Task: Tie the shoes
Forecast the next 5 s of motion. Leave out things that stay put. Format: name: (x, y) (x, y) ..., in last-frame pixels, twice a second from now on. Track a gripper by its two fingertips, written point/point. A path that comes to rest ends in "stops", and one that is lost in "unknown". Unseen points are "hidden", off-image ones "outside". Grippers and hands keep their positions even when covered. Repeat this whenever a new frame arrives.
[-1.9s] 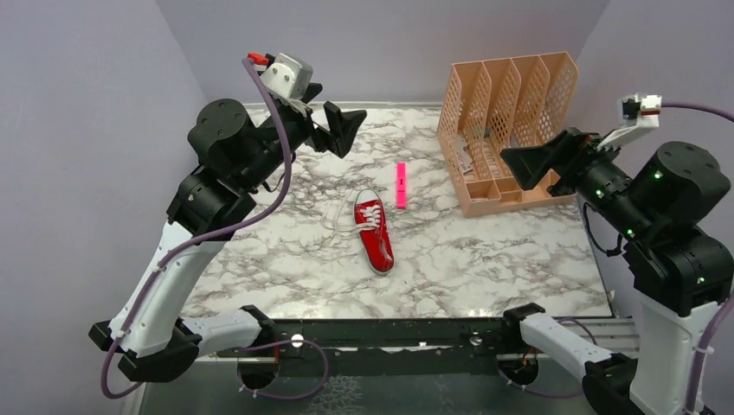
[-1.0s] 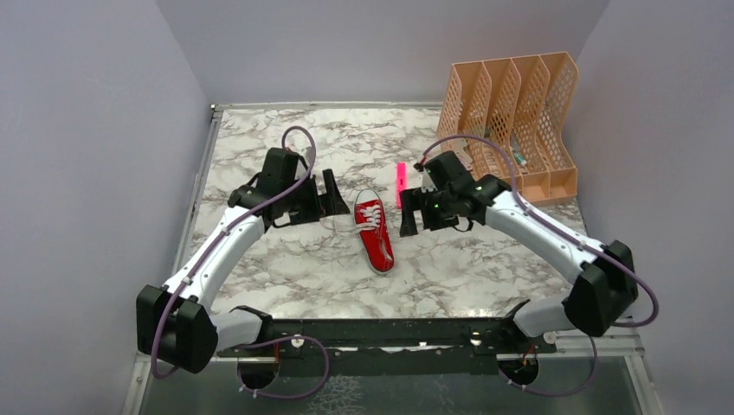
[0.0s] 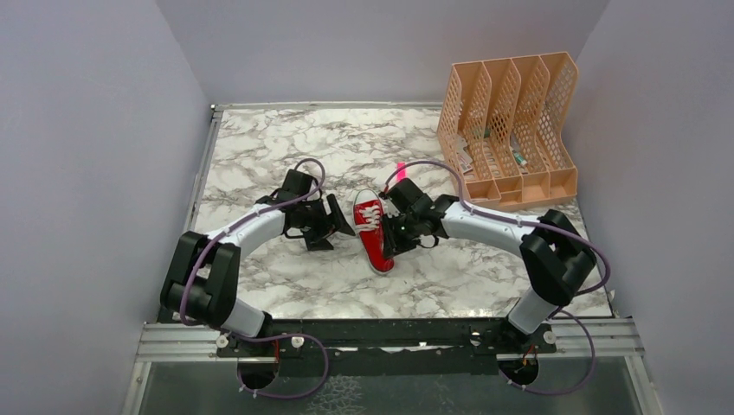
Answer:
robot's left gripper: (334, 246)/(354, 233) (330, 240)/(342, 234) (326, 223)/(337, 220) (329, 223)/(330, 222) (333, 220)/(333, 220) (336, 224)/(336, 224) (341, 219)/(341, 219) (360, 213)/(361, 213) (370, 235)/(370, 235) (375, 240)/(375, 240) (375, 241)/(375, 241)
robot's right gripper: (385, 257)/(389, 256) (386, 262)/(390, 261) (385, 256)/(401, 252) (393, 246)/(410, 242) (369, 230)/(377, 218) (362, 233)/(363, 222) (362, 233)/(362, 232) (363, 224)/(363, 224) (365, 218)/(365, 218) (373, 224)/(386, 208) (398, 257)/(398, 240)

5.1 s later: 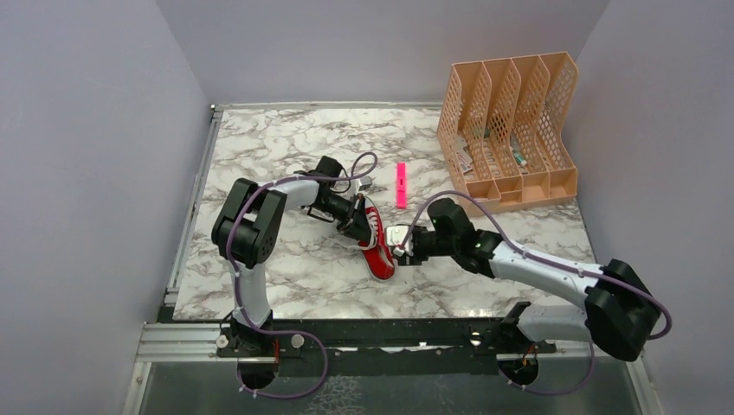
robot's left gripper: (376, 241)/(376, 241) (377, 239)/(377, 239) (377, 239)/(377, 239) (377, 237)/(377, 237) (377, 237)/(377, 237) (357, 235)/(371, 230) (336, 252)/(350, 239) (344, 253)/(351, 236) (344, 248)/(347, 241) (345, 246)/(345, 246) (326, 230)/(326, 230)
robot's right gripper: (391, 255)/(391, 239) (378, 253)/(376, 235) (375, 247)/(374, 230) (373, 244)/(373, 230) (374, 244)/(374, 235) (377, 242)/(377, 241) (378, 244)/(378, 244) (379, 245)/(379, 245) (380, 245)/(380, 245) (384, 242)/(384, 242) (409, 217)/(410, 217)

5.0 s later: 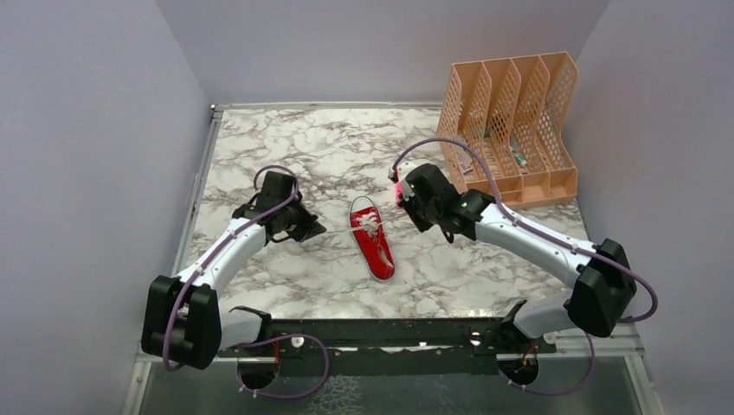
robot's left gripper: (324, 229)/(324, 229) (305, 236)/(305, 236) (326, 215)/(326, 215) (320, 230)/(320, 230) (317, 263)/(317, 263) (312, 278)/(312, 278) (290, 278)/(290, 278) (269, 262)/(269, 262) (263, 262)/(263, 262) (244, 253)/(268, 228) (327, 224)/(347, 223)
robot's right gripper: (414, 216)/(414, 216) (418, 232)/(418, 232) (379, 263)/(379, 263) (366, 231)/(366, 230) (371, 202)/(371, 202) (404, 192)/(404, 192) (425, 216)/(425, 216) (441, 215)/(441, 215) (438, 222)/(438, 222) (426, 217)/(426, 217) (426, 215)/(426, 215)

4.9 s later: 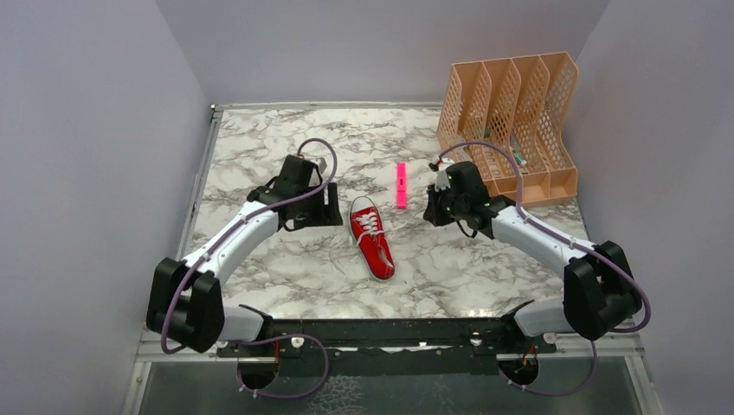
robot's left gripper: (317, 222)/(340, 221) (347, 241)/(358, 236) (356, 243)/(363, 239) (365, 234)/(366, 233) (363, 246)/(364, 246) (369, 245)/(370, 245) (370, 246)/(370, 246) (369, 247)/(369, 247) (369, 248)/(370, 248) (373, 247)/(373, 247) (371, 242)/(371, 242)
robot's right gripper: (426, 215)/(426, 215) (426, 214)/(426, 214) (426, 214)/(426, 214) (401, 198)/(401, 198) (357, 204)/(357, 204) (351, 236)/(353, 237) (355, 226)/(366, 227) (364, 221)/(371, 216) (353, 229)/(354, 229) (348, 238)/(349, 237) (362, 204)/(372, 202)

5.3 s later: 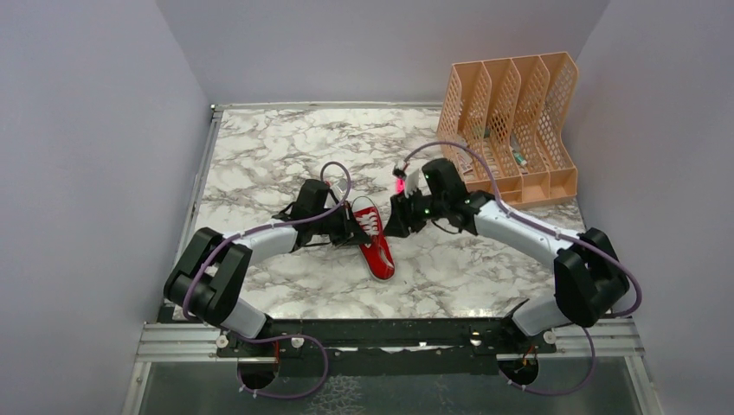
robot's left gripper: (371, 239)/(371, 239) (370, 234)/(370, 234) (371, 234)/(371, 234) (369, 230)/(369, 230) (346, 227)/(353, 221) (335, 220)/(348, 216) (332, 229)/(348, 222) (334, 235)/(344, 225) (323, 228)/(333, 222) (337, 230)/(347, 230) (335, 233)/(349, 235)
robot's right gripper: (383, 233)/(391, 227) (365, 240)/(373, 229) (362, 242)/(372, 230) (368, 235)/(368, 235) stops

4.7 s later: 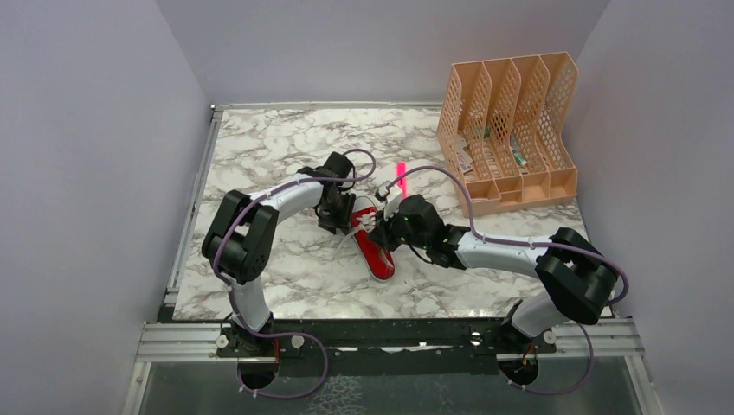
robot's left gripper: (336, 232)/(347, 234) (335, 233)/(345, 235) (335, 238)/(335, 238) (354, 249)/(354, 249) (374, 251)/(374, 251) (393, 247)/(393, 247) (365, 257)/(378, 238) (342, 241)/(357, 224) (355, 238)/(363, 229) (360, 237)/(360, 237) (360, 238)/(360, 238)
robot's right gripper: (368, 236)/(368, 236) (368, 235)/(368, 235) (367, 235)/(367, 235) (364, 226)/(364, 226) (364, 228)/(364, 228) (365, 228)/(365, 228) (365, 228)/(365, 228) (365, 239)/(365, 239) (363, 237)/(363, 237) (363, 241)/(370, 233) (384, 250)/(387, 239)

